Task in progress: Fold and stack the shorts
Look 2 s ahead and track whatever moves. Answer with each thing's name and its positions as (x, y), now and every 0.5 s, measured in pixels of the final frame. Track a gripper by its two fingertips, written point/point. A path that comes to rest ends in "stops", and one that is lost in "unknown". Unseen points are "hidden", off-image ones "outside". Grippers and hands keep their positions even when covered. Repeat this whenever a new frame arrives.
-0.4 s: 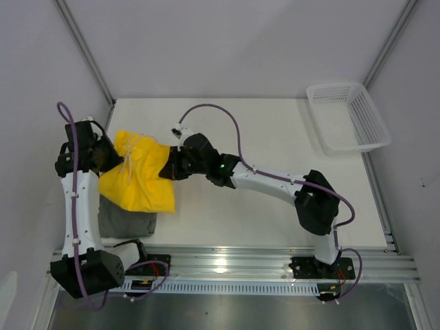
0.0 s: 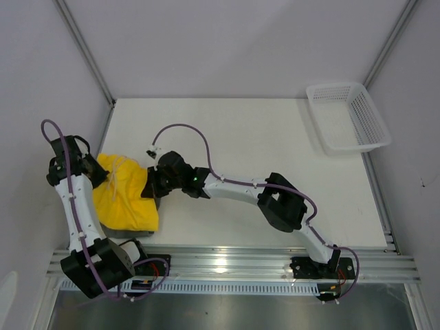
yellow shorts: (124, 195) (126, 210) stops
robot's left gripper: (105, 179)/(105, 179) (91, 202)/(110, 183) (97, 189)/(114, 171) (112, 175)/(131, 160) (159, 165)/(181, 160)
robot's right gripper: (143, 196)/(143, 196) (151, 217)/(162, 214) (147, 200)/(165, 198) (165, 184)/(185, 184) (232, 154)/(254, 153)

